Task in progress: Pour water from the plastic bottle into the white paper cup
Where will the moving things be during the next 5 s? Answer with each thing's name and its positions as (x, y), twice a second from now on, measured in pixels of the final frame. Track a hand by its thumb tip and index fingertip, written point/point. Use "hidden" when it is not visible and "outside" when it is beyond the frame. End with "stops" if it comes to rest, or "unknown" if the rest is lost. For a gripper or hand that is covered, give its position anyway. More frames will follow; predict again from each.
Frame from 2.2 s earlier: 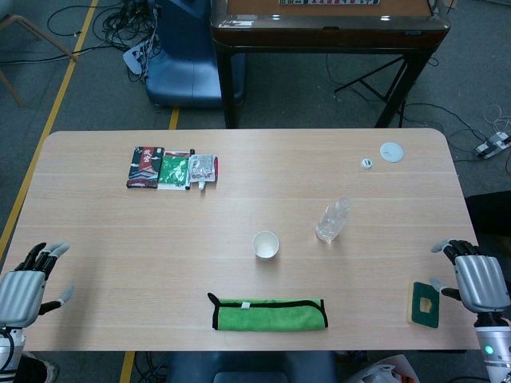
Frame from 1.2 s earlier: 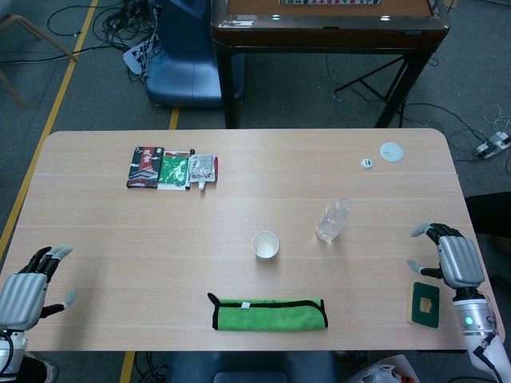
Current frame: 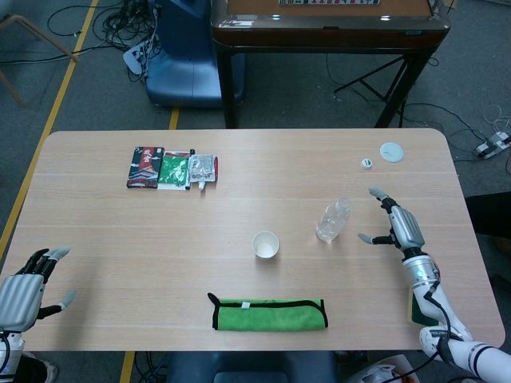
clear plastic bottle: (333, 220) (333, 220) (333, 220) (331, 221) (330, 222) (330, 224) (330, 224) (331, 221) (327, 218) (316, 220) (309, 221)
left robot hand: (74, 291)/(69, 248) (74, 291)/(69, 249) (74, 293)/(69, 251) (74, 293)/(69, 251) (74, 293)/(69, 252) (74, 294)/(69, 252) (73, 294)/(69, 253) (72, 294)/(67, 252) (70, 292)/(65, 250) (68, 290)/(61, 248) (66, 290)/(59, 248)
right robot hand: (359, 235)/(369, 189) (342, 236)/(348, 192) (327, 238)/(332, 194) (323, 239)/(327, 195) (321, 238)/(324, 201) (321, 237)/(322, 209) (320, 236)/(323, 211) (321, 234)/(323, 209) (320, 232)/(318, 208) (313, 233)/(307, 209) (309, 234)/(302, 210)

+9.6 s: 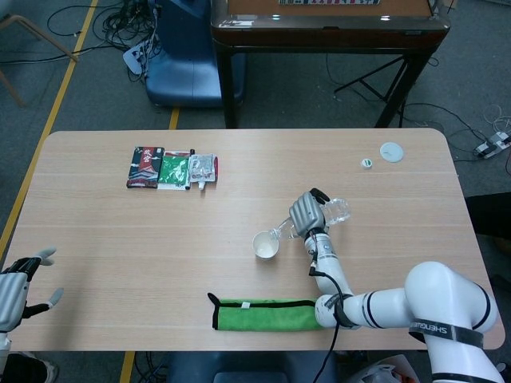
clear plastic bottle: (311, 219) (311, 218) (310, 218) (309, 220) (308, 221) (320, 219) (333, 219) stops
right robot hand: (311, 226)/(302, 212) (311, 225)/(302, 212) (310, 225)/(301, 212) (309, 228)/(301, 213) (309, 233)/(301, 211) (314, 234)/(311, 207) (324, 232)/(325, 207) (324, 232)/(327, 207) (322, 231)/(326, 208) (320, 233)/(324, 209) (322, 233)/(324, 204)

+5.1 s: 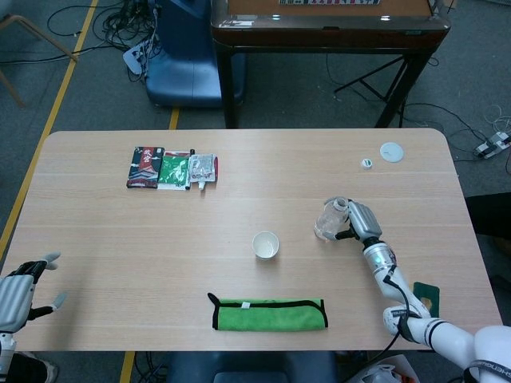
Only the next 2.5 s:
right robot hand: (323, 233)/(324, 203) (326, 233)/(331, 188) (345, 238)/(347, 191) (393, 253)/(391, 202) (419, 271)/(422, 217) (434, 282)/(440, 226)

